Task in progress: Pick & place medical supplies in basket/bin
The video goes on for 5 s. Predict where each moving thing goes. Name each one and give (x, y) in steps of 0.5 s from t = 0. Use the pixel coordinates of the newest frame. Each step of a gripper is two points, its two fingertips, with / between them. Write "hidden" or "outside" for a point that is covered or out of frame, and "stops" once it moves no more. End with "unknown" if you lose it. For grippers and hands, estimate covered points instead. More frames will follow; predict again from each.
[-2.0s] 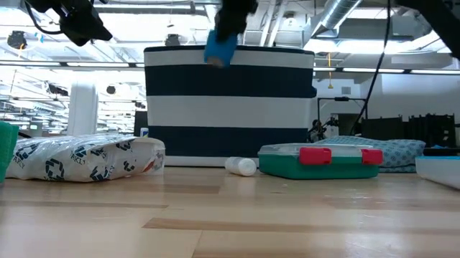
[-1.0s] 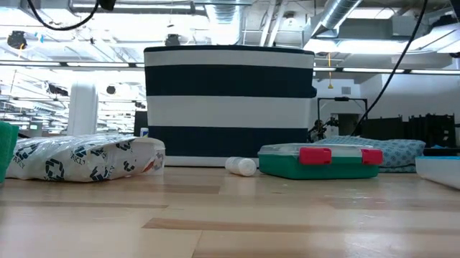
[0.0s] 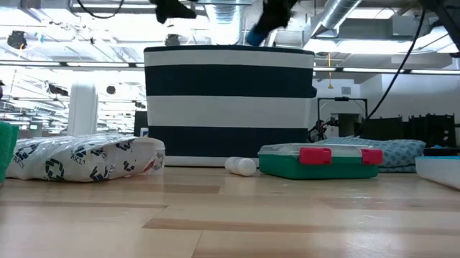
robot's left gripper: (197, 16)/(199, 1) (205, 24)/(206, 10) (204, 25)/(206, 11) (205, 24)/(207, 10) (205, 24)/(207, 9) (183, 4)/outside outside outside outside outside (11, 12)/outside
robot's right gripper: (254, 34)/(256, 37) (254, 84)/(256, 87) (259, 93)/(261, 95) (258, 92)/(260, 95) (253, 90)/(256, 92) (257, 46)/(261, 51) (264, 9)/(267, 20) outside outside outside outside

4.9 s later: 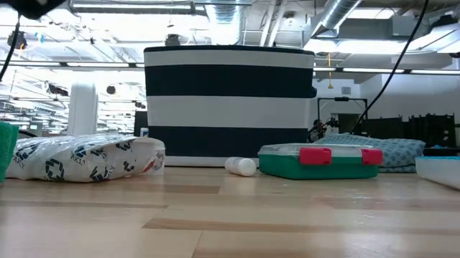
green bandage roll: (3, 151) (3, 151) (3, 151) (3, 151) (3, 151) (3, 151) (4, 151) hidden hidden (22, 26) hidden
robot's left gripper: outside (5, 77)/outside (7, 110)/outside (0, 112)/outside outside (6, 142)/outside outside outside outside (62, 14)/outside outside

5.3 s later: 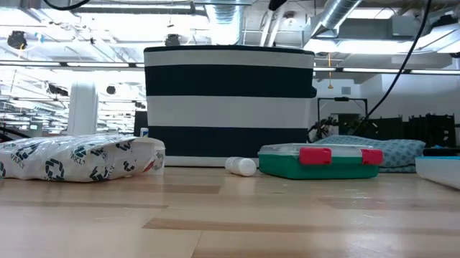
green bandage roll: hidden hidden (206, 10) (231, 41) hidden hidden hidden hidden hidden hidden hidden
robot's left gripper: outside outside (208, 14)/(209, 6) (236, 50)/(239, 44) (256, 66)/(260, 60) (259, 78)/(263, 72) (262, 77)/(267, 71) (260, 57)/(263, 48) outside outside outside
robot's right gripper: (260, 0)/(271, 10) outside/(277, 8) (305, 21)/(306, 29) (320, 21)/(320, 28) (327, 39)/(327, 44) (327, 39)/(326, 44) (329, 41)/(328, 46) (330, 34)/(328, 40) (320, 24)/(319, 31) (305, 12)/(305, 21) (261, 29)/(265, 38)

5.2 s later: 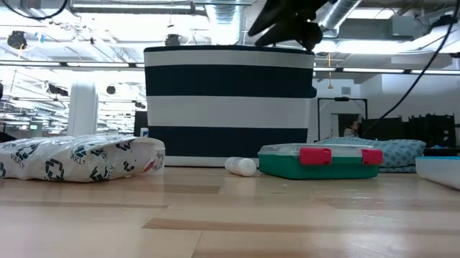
white pill bottle: (241, 166) (241, 166) (241, 166) (241, 166) (241, 166) (241, 166) (241, 166) (241, 166) (237, 164) (227, 157) (216, 151)
robot's right gripper: (249, 36)/(254, 45) (228, 72)/(240, 82) (206, 97)/(229, 112) (216, 115)/(238, 126) (221, 133)/(243, 141) (222, 134)/(242, 140) (227, 137)/(237, 137) (233, 141)/(243, 143) (232, 154)/(241, 155) (226, 179)/(235, 177) (204, 156)/(207, 157)

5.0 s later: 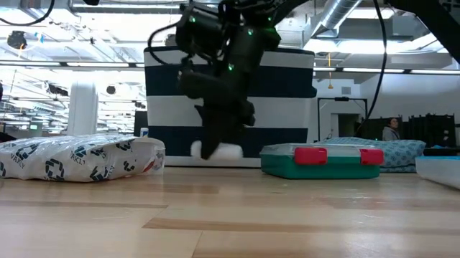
white pill bottle: (216, 151) (202, 78) (199, 17) (228, 17) (230, 30) hidden hidden hidden hidden hidden hidden
robot's left gripper: outside outside outside outside outside (159, 12)/outside (166, 14)/outside (171, 22)/(172, 4) (171, 22)/(173, 4) (171, 21)/(171, 1) (169, 19)/outside
robot's right gripper: (204, 156)/(207, 157) (175, 75)/(178, 77) (190, 11)/(191, 13) (220, 17)/(222, 18) (222, 32)/(222, 33) (212, 59)/(213, 60) (207, 97)/(207, 98) (208, 100)/(209, 101) (211, 93)/(214, 97) (219, 57)/(221, 62) (241, 15)/(243, 24)

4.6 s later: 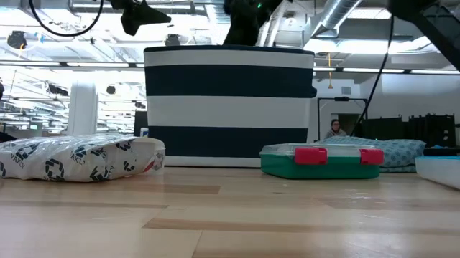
robot's left gripper: (171, 19)/outside (168, 22)/outside (138, 52)/(132, 28) (78, 54)/(59, 21) (61, 38)/(32, 4) (59, 34)/(31, 1) (60, 29)/outside (54, 61)/(41, 29) (32, 96)/(27, 64) (33, 118)/(32, 93) (39, 126)/(41, 103)
robot's right gripper: (222, 48)/(224, 54) (246, 7)/(248, 17) outside/(274, 2) outside outside outside outside/(156, 31) outside outside outside outside

